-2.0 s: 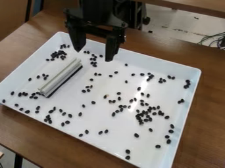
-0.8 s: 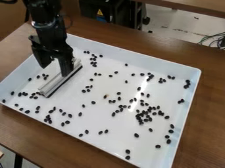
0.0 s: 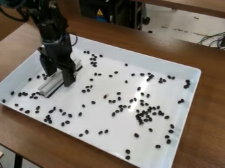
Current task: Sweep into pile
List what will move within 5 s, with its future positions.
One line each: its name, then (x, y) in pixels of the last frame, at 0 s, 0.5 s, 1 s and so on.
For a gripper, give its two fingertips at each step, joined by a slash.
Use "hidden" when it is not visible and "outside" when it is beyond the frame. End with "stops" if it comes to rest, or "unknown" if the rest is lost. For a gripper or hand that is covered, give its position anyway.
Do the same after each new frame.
silver sweeper bar: (60, 78) (61, 77) (63, 75) (54, 50) (49, 45) (50, 46) (57, 50) (71, 59) (86, 68) (105, 79) (140, 98)
black beans: (105, 96) (105, 96) (105, 96) (105, 96) (105, 96) (105, 96) (105, 96) (105, 96) (106, 96) (107, 97) (112, 99)
black robot gripper: (49, 76)/(67, 87) (50, 77)/(65, 88) (52, 75)/(63, 83) (46, 50)/(59, 55) (40, 46)/(52, 51) (40, 48)/(52, 53) (47, 52)/(58, 58) (62, 61)/(74, 67) (78, 70)/(89, 75) (97, 80)/(109, 86) (132, 97)/(145, 104)

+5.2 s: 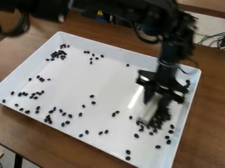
silver sweeper bar: (155, 106) (151, 104) (100, 82) (50, 60) (29, 55) (16, 54) (11, 55) (24, 64) (34, 74) (35, 75) (69, 93)
black beans: (114, 100) (118, 102) (118, 102) (118, 102) (118, 102) (118, 102) (118, 102) (118, 102) (118, 102) (118, 102) (121, 105)
black robot gripper: (146, 104)/(159, 111) (141, 106)/(157, 115) (90, 85)/(104, 92) (38, 63)/(52, 69) (19, 58)/(30, 64) (7, 58)/(16, 64) (1, 56)/(11, 63) (12, 64)/(24, 72) (23, 75)/(35, 82) (25, 77)/(37, 84) (60, 93)/(73, 101)

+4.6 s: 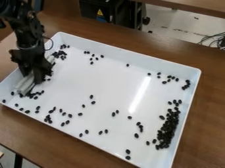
silver sweeper bar: (35, 75) (78, 97) (104, 105) (106, 91) (109, 78) (82, 69) (56, 59) (47, 56) (50, 58) (66, 62) (96, 73)
black beans: (118, 102) (122, 105) (125, 108) (128, 110) (131, 112) (131, 112) (131, 112) (131, 112) (131, 112) (132, 112) (135, 113)
black robot gripper: (25, 77)/(38, 84) (69, 97)/(82, 105) (96, 104)/(110, 112) (98, 90)/(112, 98) (101, 77)/(114, 84) (74, 68)/(87, 74) (48, 60)/(60, 65) (39, 57)/(51, 62) (41, 57)/(53, 63) (58, 62)/(69, 68) (89, 72)/(99, 80)

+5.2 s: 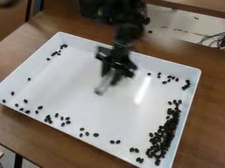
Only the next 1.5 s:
silver sweeper bar: (110, 78) (145, 101) (136, 95) (124, 95)
black beans: (136, 114) (141, 116) stops
black robot gripper: (103, 77)/(113, 85) (136, 101)/(148, 110) (127, 95)/(141, 103) (115, 95)/(129, 101)

